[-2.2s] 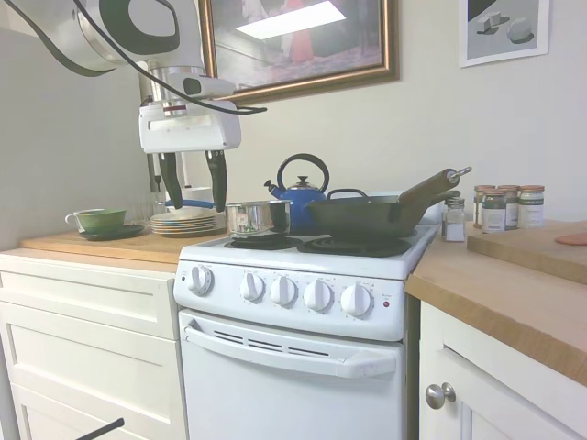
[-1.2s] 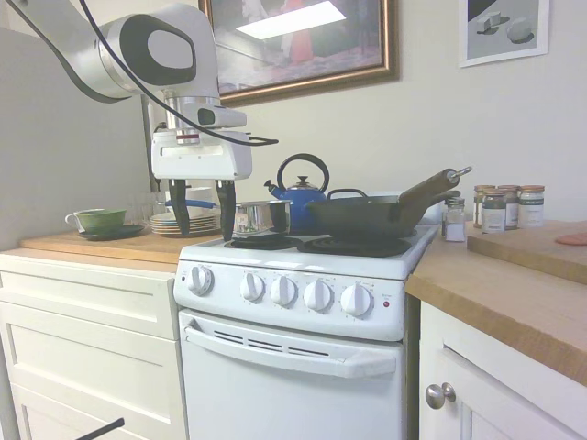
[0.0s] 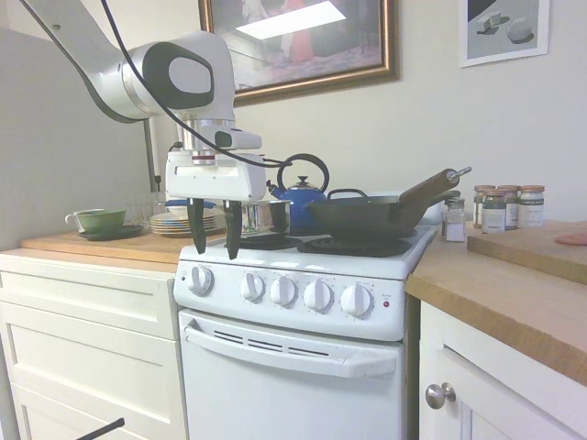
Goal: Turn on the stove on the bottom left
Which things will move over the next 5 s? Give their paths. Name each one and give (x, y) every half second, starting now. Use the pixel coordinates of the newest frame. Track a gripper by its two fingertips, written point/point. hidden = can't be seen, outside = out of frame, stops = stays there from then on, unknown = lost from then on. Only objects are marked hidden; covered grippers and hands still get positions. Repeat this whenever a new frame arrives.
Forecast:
robot gripper: (201, 253)/(232, 258) (209, 259)/(226, 263) (217, 261)/(226, 264) (228, 267)/(235, 268) (237, 274)/(244, 276) (245, 278)/(253, 279) (249, 278)/(257, 279) (249, 278)/(257, 279) (248, 278)/(255, 279) (243, 280)/(249, 281) (239, 286)/(243, 286)

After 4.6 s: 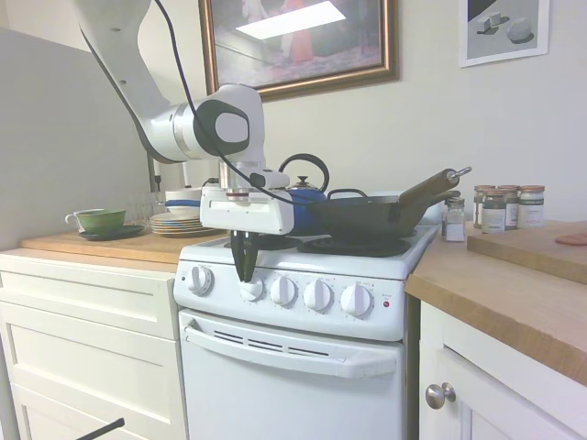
robot gripper: (242, 280)/(248, 281) (239, 287)/(242, 288) (236, 294)/(238, 294) (236, 301)/(238, 301) (234, 304)/(237, 304) (228, 300)/(232, 300) (222, 296)/(227, 296) (217, 291)/(223, 292) (217, 285)/(223, 286) (215, 279)/(227, 281) (210, 277)/(236, 283)

